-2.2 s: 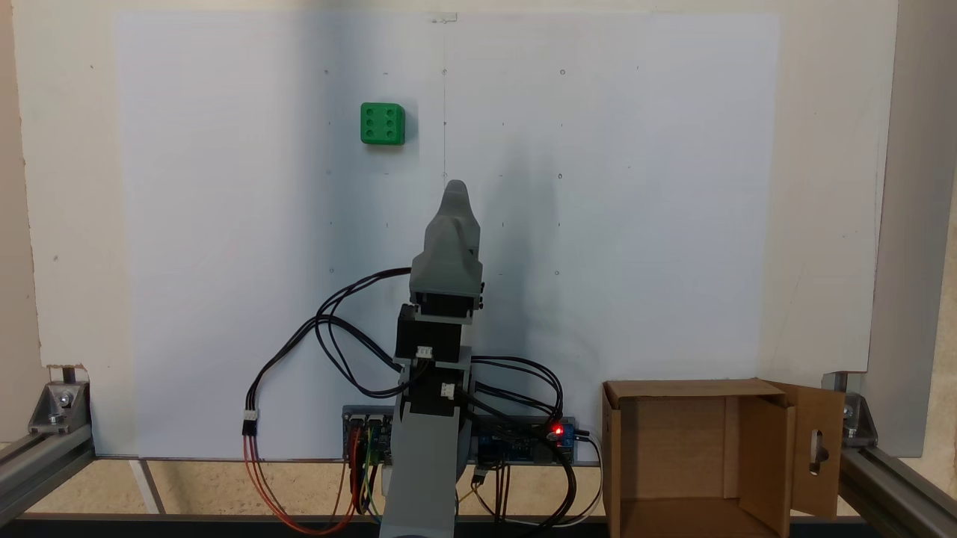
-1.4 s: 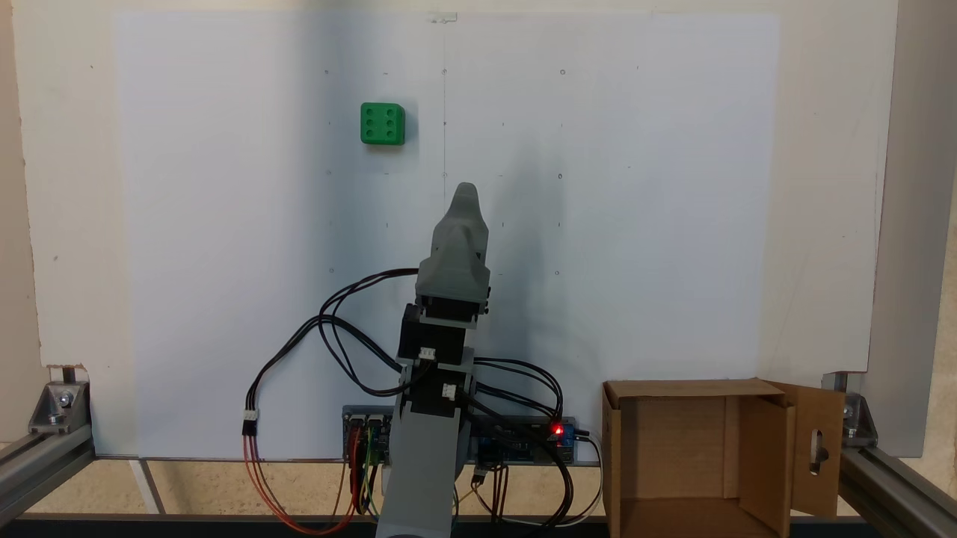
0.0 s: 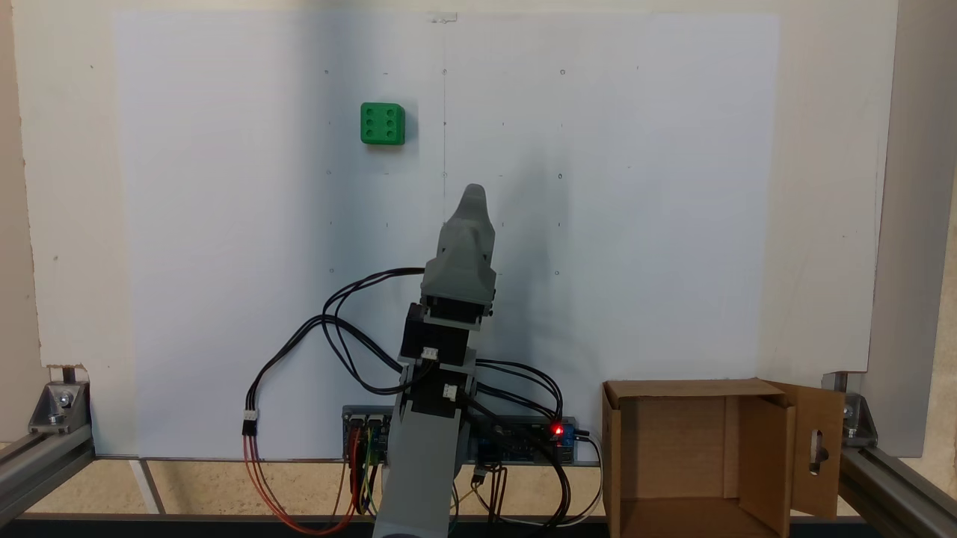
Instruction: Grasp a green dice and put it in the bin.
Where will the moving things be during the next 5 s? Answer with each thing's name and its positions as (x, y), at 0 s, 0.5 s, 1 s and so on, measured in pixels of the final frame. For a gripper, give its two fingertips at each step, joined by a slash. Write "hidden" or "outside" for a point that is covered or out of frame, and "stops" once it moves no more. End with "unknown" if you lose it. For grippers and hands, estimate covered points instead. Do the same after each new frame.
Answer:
gripper: (449, 294)/(461, 243) (469, 210)/(476, 194) (444, 125)/(451, 137) (381, 124)/(382, 171) (342, 49)/(347, 123) (352, 32)/(351, 105) (349, 13)/(348, 88) (360, 18)/(357, 89) (365, 22)/(362, 89) (367, 35)/(365, 99) (368, 37)/(366, 100)

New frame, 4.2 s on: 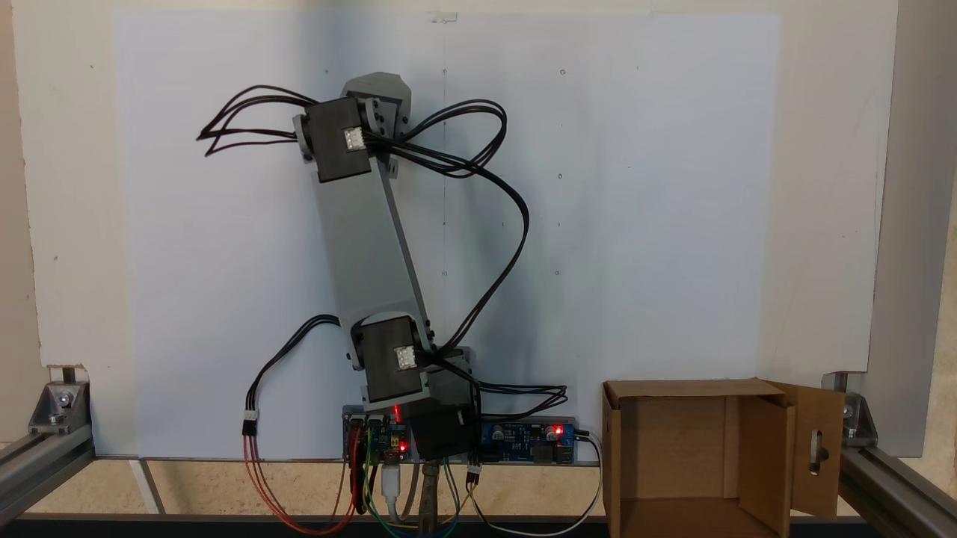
green dice: hidden hidden hidden hidden hidden hidden hidden (558, 254) (638, 354) (690, 434) (690, 443)
gripper: (370, 29)/(366, 94) (369, 41)/(366, 104) (369, 37)/(366, 99) (368, 27)/(366, 89) (369, 38)/(367, 91) (371, 46)/(369, 96) (398, 93)/(394, 121) (503, 141)/(490, 164) (746, 332)/(714, 337) (792, 469)/(758, 463) (809, 478)/(751, 469)

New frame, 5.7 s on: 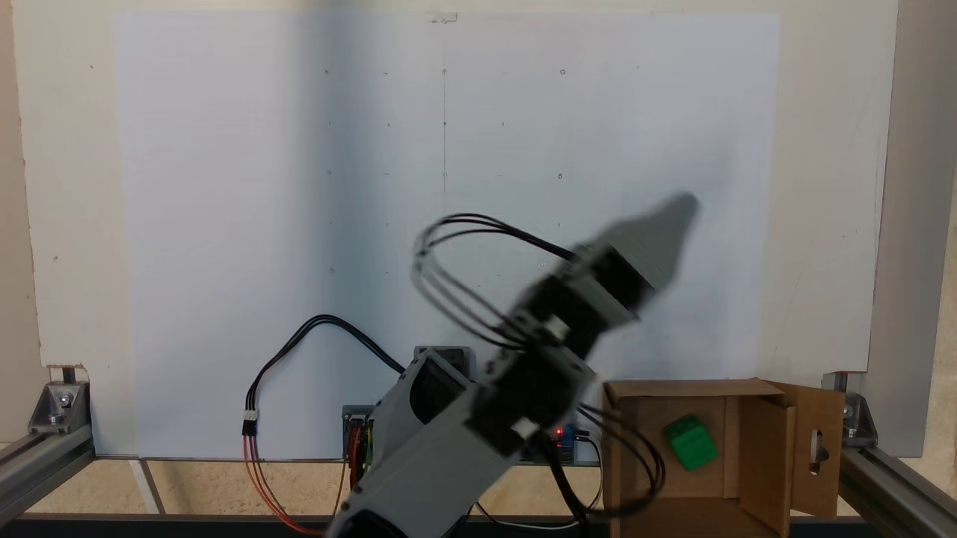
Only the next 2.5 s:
gripper: (735, 175)/(681, 194) (428, 81)/(430, 113) (424, 154)/(427, 163) (420, 216)/(424, 193) (415, 300)/(421, 245) (414, 300)/(421, 245)

